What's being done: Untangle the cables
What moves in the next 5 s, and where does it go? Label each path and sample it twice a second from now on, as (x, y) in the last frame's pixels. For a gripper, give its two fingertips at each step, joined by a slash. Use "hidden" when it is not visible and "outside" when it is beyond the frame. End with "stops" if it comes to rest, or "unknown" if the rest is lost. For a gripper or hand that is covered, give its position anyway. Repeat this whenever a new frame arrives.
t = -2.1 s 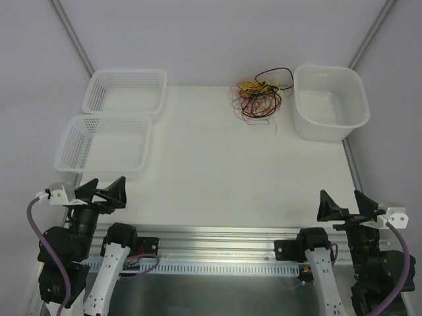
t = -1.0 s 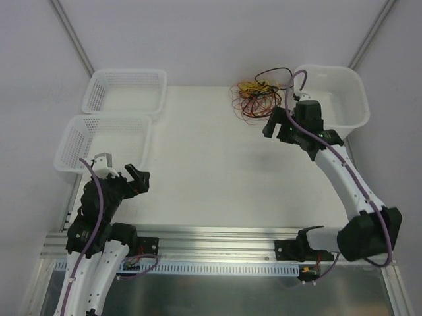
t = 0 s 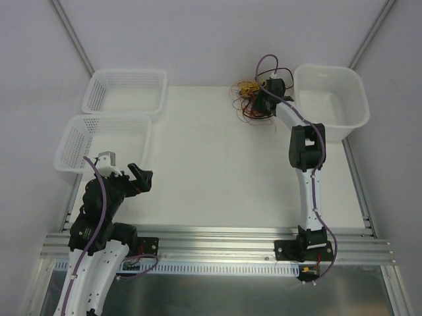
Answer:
long black USB cable: (267, 95) (256, 118) (232, 168) (226, 176) (226, 176) (226, 176) (227, 176) (231, 171) (237, 162) (246, 145) (249, 139)
tangle of red, yellow and black wires: (256, 101) (245, 121) (223, 170) (218, 177) (219, 177) (220, 177) (220, 177) (223, 176) (225, 176) (228, 184) (239, 192)
robot's left gripper: (128, 175)/(151, 171) (129, 176)/(152, 172) (135, 177)/(157, 175) (148, 178)/(167, 177) (177, 180)/(197, 181) (192, 174)/(214, 175) (192, 177)/(214, 178) (191, 179)/(213, 180) (187, 182)/(208, 181) (184, 180)/(205, 179) (180, 171)/(201, 174)
robot's right gripper: (252, 108)/(259, 111) (242, 130)/(242, 130) (211, 186)/(217, 183) (212, 180)/(232, 170) (254, 173)/(276, 168) (253, 172)/(272, 161) (243, 165)/(255, 156) (249, 161)/(250, 161) (255, 140)/(256, 140) (270, 111)/(270, 111) (263, 76)/(263, 76)

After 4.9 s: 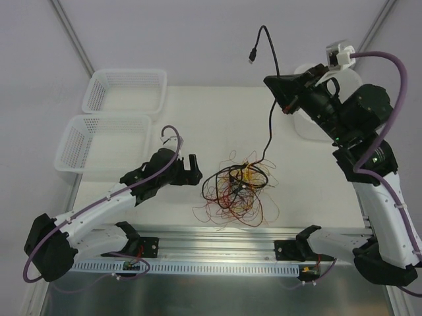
long black USB cable: (251, 134) (239, 172) (240, 177) (241, 182) (230, 176) (213, 169) (212, 169) (212, 170) (212, 173) (229, 177) (227, 181)
tangle of red, yellow and black wires: (239, 192) (237, 190) (236, 190) (235, 189) (219, 181) (203, 175) (202, 175) (203, 175) (209, 177) (222, 187) (223, 192)
robot's left gripper: (180, 173)/(201, 175) (194, 175)/(213, 183) (210, 182)/(229, 191) (222, 188)/(223, 189) (191, 173)/(192, 173) (191, 180)/(192, 180) (193, 181)/(194, 181) (191, 183)/(192, 183) (186, 182)/(187, 182) (182, 180)/(182, 180) (180, 178)/(181, 178)
robot's right gripper: (267, 77)/(268, 76) (257, 149)/(257, 149) (275, 165)/(276, 165) (275, 171)/(276, 171) (286, 171)/(291, 172) (248, 178)/(263, 171) (211, 179)/(221, 170) (204, 174)/(210, 168) (219, 169)/(219, 169) (273, 159)/(273, 159) (277, 164)/(292, 161)

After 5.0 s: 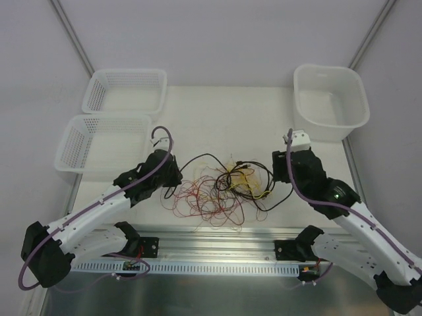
long black USB cable: (226, 182) (223, 167) (210, 155) (185, 136) (196, 143) (212, 151) (226, 158) (230, 160) (228, 158) (221, 160) (220, 170)
tangle of red, yellow and black wires: (223, 192) (209, 188) (198, 184) (180, 176) (176, 181) (191, 187) (205, 193) (206, 191) (216, 189) (233, 193) (236, 196)
robot's left gripper: (180, 175)/(181, 175) (196, 142)/(197, 142) (190, 136)/(190, 136) (161, 104)/(162, 105) (211, 124)/(212, 125) (226, 123)/(227, 124) (225, 135)/(226, 135) (214, 141)/(215, 141) (180, 139)/(181, 139) (148, 138)/(149, 138) (156, 141)/(157, 141)
robot's right gripper: (274, 164)/(291, 161) (249, 178)/(265, 175) (248, 189)/(264, 189) (257, 185)/(271, 189) (243, 176)/(258, 173) (220, 173)/(234, 169) (214, 162)/(227, 162) (225, 158)/(232, 159) (264, 160)/(264, 160) (304, 174)/(304, 174) (299, 169)/(302, 171)

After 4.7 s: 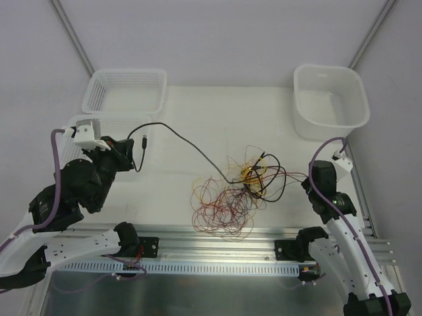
long black USB cable: (210, 161) (228, 177) (232, 181) (234, 181) (234, 181) (234, 181) (232, 178) (221, 174) (196, 170) (166, 163) (159, 185)
tangle of red, yellow and black wires: (237, 195) (236, 196) (235, 197) (235, 197) (235, 198) (235, 199) (234, 200) (234, 201) (246, 197) (271, 189) (277, 186)
robot's left gripper: (131, 138)/(132, 138) (181, 151)/(182, 151) (181, 180)/(189, 182) (217, 164)/(235, 178) (246, 172)/(256, 183) (252, 178)/(256, 183) (249, 176)/(250, 176) (241, 168)/(242, 168) (184, 145)/(185, 146) (135, 138)/(136, 138) (159, 144)/(159, 144)
robot's right gripper: (311, 179)/(312, 179) (286, 170)/(296, 172) (263, 178)/(279, 177) (265, 175)/(288, 174) (290, 173)/(317, 178) (291, 175)/(317, 180) (262, 182)/(284, 183) (247, 176)/(260, 177) (265, 178)/(266, 178) (299, 180)/(299, 180) (286, 173)/(300, 179)

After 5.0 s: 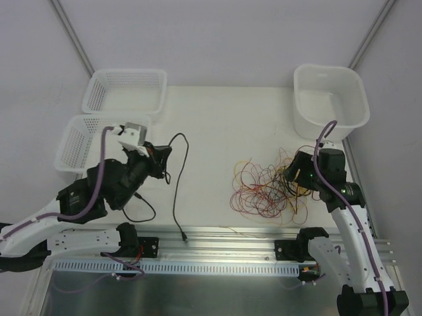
long black USB cable: (164, 186) (200, 194) (193, 196) (186, 197) (186, 197) (186, 197) (186, 197) (186, 197) (187, 195) (191, 180) (195, 165)
robot's left gripper: (170, 146)/(171, 146) (209, 151)/(210, 151) (181, 152)/(181, 151) (177, 171)/(196, 167) (147, 154)/(170, 152) (136, 182)/(160, 177) (147, 196)/(168, 184) (155, 198)/(172, 184) (163, 193)/(173, 184) (168, 189)/(169, 188) (184, 141)/(185, 141)
robot's right gripper: (284, 172)/(300, 178) (272, 177)/(291, 178) (249, 191)/(267, 185) (212, 198)/(232, 188) (192, 194)/(210, 186) (193, 199)/(209, 192) (198, 193)/(216, 186) (217, 193)/(239, 185) (225, 193)/(248, 185) (225, 193)/(248, 185) (229, 189)/(251, 181)

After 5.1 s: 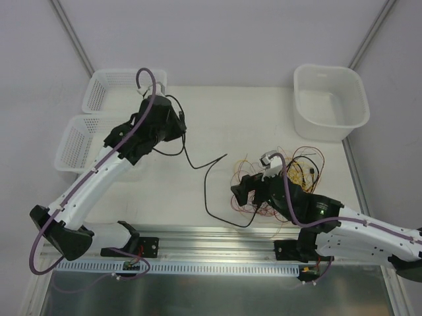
long black USB cable: (196, 161) (172, 153) (150, 147) (148, 153) (146, 157) (145, 158) (143, 160) (143, 162) (145, 167) (153, 170) (163, 166)
robot's left gripper: (183, 126)/(184, 126) (147, 81)/(148, 80) (103, 109)/(104, 108) (98, 146)/(117, 132) (113, 141)/(129, 124) (124, 127)/(136, 109) (170, 151)/(191, 156) (199, 189)/(212, 204) (207, 202)/(208, 203) (206, 222)/(207, 223) (211, 195)/(211, 196)
robot's right gripper: (232, 187)/(254, 179) (236, 190)/(258, 181) (233, 195)/(254, 184) (229, 200)/(250, 189) (228, 201)/(249, 189) (230, 203)/(250, 191) (239, 196)/(262, 188) (253, 191)/(277, 186) (257, 192)/(282, 188) stops

